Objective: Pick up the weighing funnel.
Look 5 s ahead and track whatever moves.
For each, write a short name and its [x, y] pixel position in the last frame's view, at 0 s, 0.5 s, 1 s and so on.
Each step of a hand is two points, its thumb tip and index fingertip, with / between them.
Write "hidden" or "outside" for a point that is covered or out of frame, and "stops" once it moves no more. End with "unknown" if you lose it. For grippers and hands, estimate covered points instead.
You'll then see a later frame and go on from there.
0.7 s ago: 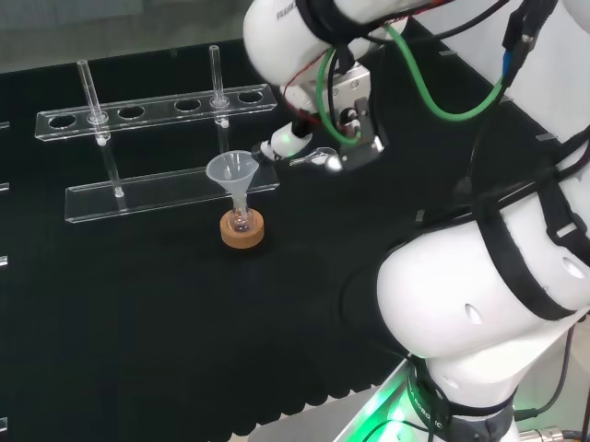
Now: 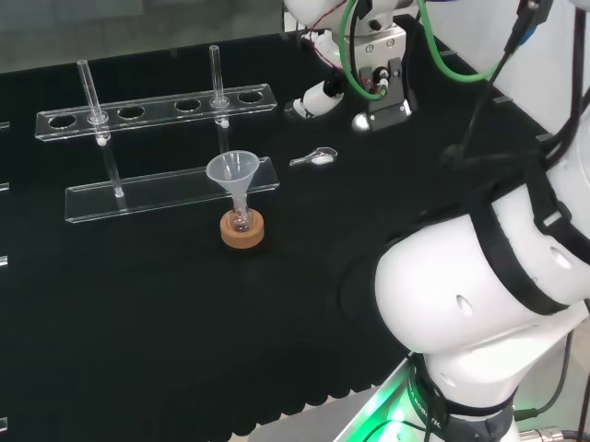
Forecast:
white robot hand: [289, 111]/[327, 91] [296, 119]/[328, 96] [303, 127]/[330, 101] [311, 134]/[331, 106] [314, 150]/[333, 121] [316, 157]/[332, 129] [319, 161]/[334, 134] [319, 163]/[332, 138] [316, 166]/[329, 142] [316, 168]/[328, 144] [317, 170]/[326, 146]

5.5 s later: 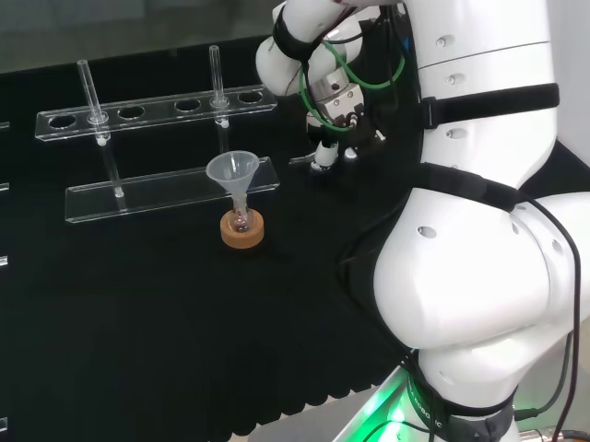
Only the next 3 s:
small glass weighing funnel: [314, 157] [314, 157] [314, 157] [314, 157] [316, 156] [322, 152] [330, 145]
white robot hand: [317, 172]/[324, 148] [318, 172]/[325, 149] [320, 171]/[326, 150] [321, 170]/[326, 151] [323, 170]/[328, 150] [329, 166]/[334, 146] [337, 158]/[343, 139]

